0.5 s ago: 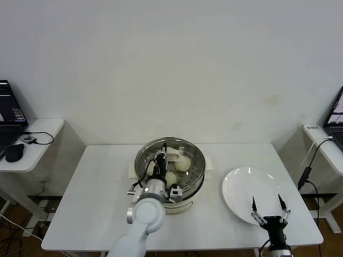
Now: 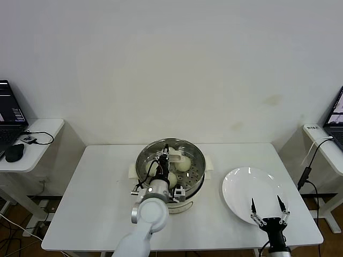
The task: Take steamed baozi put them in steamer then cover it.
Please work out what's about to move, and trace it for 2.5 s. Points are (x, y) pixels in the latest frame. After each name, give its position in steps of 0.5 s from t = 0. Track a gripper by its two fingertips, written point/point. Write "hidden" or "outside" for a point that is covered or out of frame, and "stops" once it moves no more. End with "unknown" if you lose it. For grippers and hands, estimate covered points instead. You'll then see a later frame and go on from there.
robot's left gripper: (167, 144)/(168, 146) (168, 144)/(168, 148) (166, 143)/(169, 156) (140, 159)/(153, 175) (89, 190)/(115, 196) (70, 216)/(96, 214)
robot's right gripper: (277, 196)/(253, 198) (275, 197)/(251, 199) (274, 197)/(250, 200) (271, 199)/(248, 202) (264, 204)/(241, 209) (254, 214)/(233, 219)

